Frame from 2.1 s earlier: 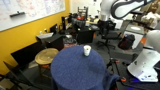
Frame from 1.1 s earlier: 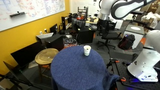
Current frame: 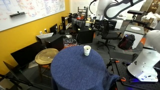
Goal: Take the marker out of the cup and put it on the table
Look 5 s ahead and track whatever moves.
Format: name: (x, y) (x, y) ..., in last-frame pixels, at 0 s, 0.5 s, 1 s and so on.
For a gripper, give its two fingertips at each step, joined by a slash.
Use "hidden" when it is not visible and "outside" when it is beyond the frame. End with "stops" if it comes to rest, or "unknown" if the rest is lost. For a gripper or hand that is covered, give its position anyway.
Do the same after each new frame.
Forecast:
gripper: (92, 31)/(98, 35) (89, 34)/(96, 36) (89, 33)/(96, 36) (89, 34)/(96, 36) (88, 37)/(96, 38) (87, 39)/(94, 40) (86, 41)/(93, 42) (85, 43)/(90, 44) (86, 45)/(90, 45) (85, 46)/(90, 46) (85, 47)/(89, 47)

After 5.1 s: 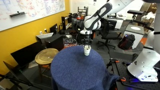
black and white marker: (87, 51) (87, 51) (87, 51) (87, 51) (87, 51) (87, 51) (87, 50) (87, 48) (88, 45) (88, 44) (87, 45)
gripper: (85, 48)/(89, 48) (85, 48)/(88, 48) (85, 49)/(88, 49) (86, 50)/(87, 50) (86, 50)/(87, 50) (86, 49)/(87, 49) (85, 48)/(87, 48) (86, 47)/(88, 47) (87, 45)/(89, 45) stops

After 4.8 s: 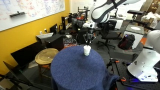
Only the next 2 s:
black and white marker: (88, 45) (87, 47) (85, 49) (82, 55) (83, 63)
gripper: (87, 44)/(89, 45) (86, 45)/(88, 45) (84, 47)/(86, 47) (81, 51)/(83, 50) (78, 52)/(84, 50)

